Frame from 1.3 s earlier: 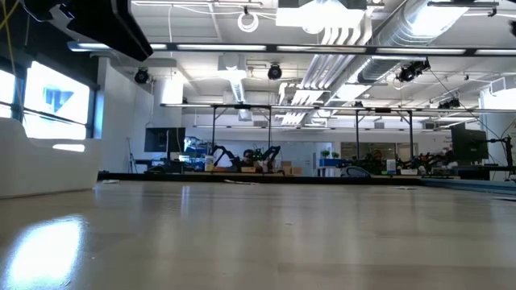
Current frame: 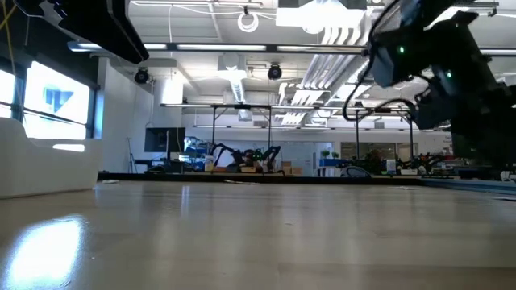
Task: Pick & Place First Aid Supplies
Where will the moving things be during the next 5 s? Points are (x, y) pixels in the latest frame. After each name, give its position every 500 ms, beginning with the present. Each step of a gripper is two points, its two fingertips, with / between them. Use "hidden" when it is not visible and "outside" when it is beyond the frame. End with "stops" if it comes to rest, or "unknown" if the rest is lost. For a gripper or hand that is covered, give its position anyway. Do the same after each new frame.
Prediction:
grey flat sachet: (510, 200) (511, 200) (511, 200) (511, 200) (509, 196) (507, 192) (454, 164) (326, 100) hidden hidden hidden
robot's left gripper: (149, 57)/(143, 60) (149, 57)/(144, 60) (149, 57)/(143, 60) (149, 58)/(143, 61) (148, 59)/(142, 61) (150, 57)/(145, 59) (156, 51)/(153, 54) (174, 46)/(162, 45) (239, 28)/outside (276, 24)/outside (285, 11)/outside
robot's right gripper: (505, 165)/(514, 161) outside outside outside outside outside (503, 195)/(503, 195) (329, 116)/(329, 117) (306, 3)/(306, 3) outside outside

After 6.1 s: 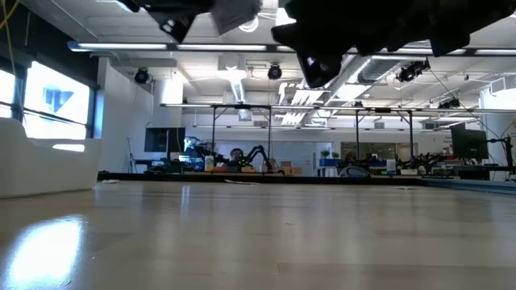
grey flat sachet: (235, 10) (122, 33) (41, 106) (48, 151) hidden hidden hidden hidden hidden hidden hidden
white printed square sachet: (406, 188) (406, 188) (406, 188) (406, 188) (406, 188) (406, 188) (406, 188) (406, 188) (401, 188) (389, 186) (368, 186)
robot's left gripper: (214, 6)/(214, 5) (101, 18)/(101, 18) (27, 98)/(27, 98) (47, 141)/(47, 142) (51, 153)/(43, 157) (94, 101)/(91, 104) (115, 79)/(112, 80) (119, 77)/(117, 78) (122, 76)/(120, 77) (122, 76)/(120, 77) (128, 72)/(127, 73)
robot's right gripper: (284, 9)/(272, 28) (267, 56)/(262, 69) (262, 71)/(260, 83) (260, 76)/(258, 86) (258, 92)/(260, 103) (305, 160)/(315, 160) (369, 183)/(382, 181) (388, 184)/(402, 182) (392, 195)/(404, 195) (393, 197)/(394, 197) (366, 189)/(366, 189)

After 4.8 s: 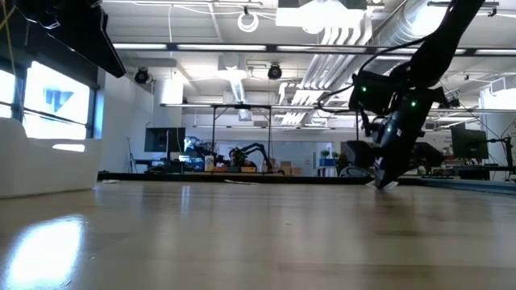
white printed square sachet: (382, 185) (347, 187) (343, 191) (323, 193) (307, 194) (308, 194) (284, 177) (260, 160) (248, 149) stops
robot's left gripper: (127, 73)/(125, 74) (129, 71)/(128, 72) (147, 59)/(145, 59) (145, 61)/(143, 61) (143, 62)/(141, 62) (146, 60)/(145, 60) (162, 56)/(159, 56) (185, 68)/(182, 70) (220, 114)/(217, 121) (228, 128)/(220, 138) (237, 127)/(225, 127)
robot's right gripper: (379, 192)/(380, 192) (347, 183)/(347, 184) (346, 187)/(346, 187) (284, 188)/(284, 188) (312, 189)/(313, 187) (317, 199)/(317, 196) (314, 195)/(314, 195) (269, 149)/(269, 149) (255, 124)/(255, 124) stops

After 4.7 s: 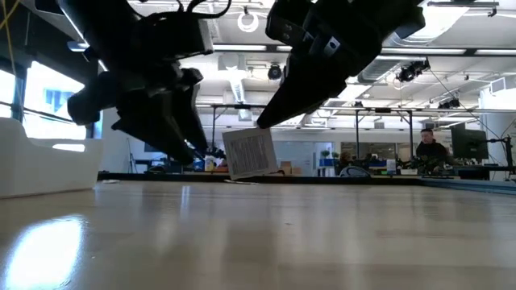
white printed square sachet: (250, 153) (243, 146) (235, 141) (191, 135) (60, 93) hidden hidden hidden (42, 153) hidden hidden
robot's left gripper: (205, 146)/(192, 158) (236, 136)/(231, 137) (238, 148)/(238, 149) (196, 133)/(196, 133) (60, 91)/(60, 91) (53, 137)/(53, 137) (66, 147)/(66, 148) (37, 141)/(30, 148) (38, 130)/(29, 136) (112, 120)/(106, 126) (168, 92)/(167, 94)
robot's right gripper: (258, 124)/(258, 125) (252, 119)/(252, 119) (249, 114)/(249, 114) (236, 89)/(237, 91) (237, 93)/(240, 97) (237, 92)/(239, 97) (237, 91)/(239, 96) (236, 95)/(239, 100) (235, 102)/(239, 108) (243, 116)/(249, 118) (258, 141)/(265, 143)

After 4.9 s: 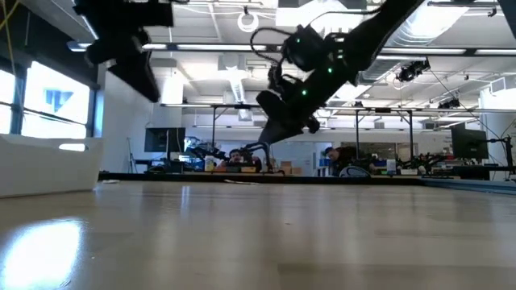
thin wrapped bandage: (241, 182) (241, 182) (241, 182) (241, 182) (241, 182) (242, 182) (253, 183) (284, 185) (300, 188) stops
robot's left gripper: (158, 97)/(157, 101) (173, 92)/(173, 91) (170, 96)/(170, 95) (171, 95)/(170, 94) (171, 95)/(170, 94) (173, 93)/(172, 92) (176, 89)/(176, 87) (176, 89)/(176, 87) (173, 93)/(172, 91) (170, 95)/(169, 92) (176, 89)/(175, 86)
robot's right gripper: (258, 139)/(265, 140) (247, 152)/(254, 153) (234, 167)/(240, 171) (242, 169)/(247, 174) (250, 173)/(252, 176) (252, 176)/(252, 176) (266, 188)/(266, 187) (301, 192)/(299, 191) (320, 188)/(316, 187) (325, 188)/(321, 186) (301, 185)/(302, 183)

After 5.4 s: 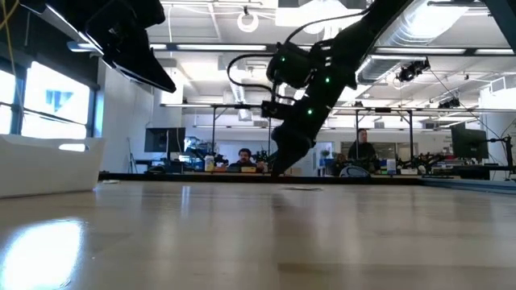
thin wrapped bandage: (302, 188) (304, 188) (305, 188) (304, 189) (292, 189) (292, 189) (292, 189) (293, 189) stops
robot's right gripper: (273, 175)/(276, 173) (278, 184)/(281, 181) (284, 190)/(288, 186) (282, 183)/(282, 183) (295, 133)/(295, 133) (279, 147)/(280, 145) (267, 181)/(271, 175) (266, 200)/(270, 195) (268, 197)/(272, 193) (273, 184)/(277, 180) (277, 203)/(281, 198)

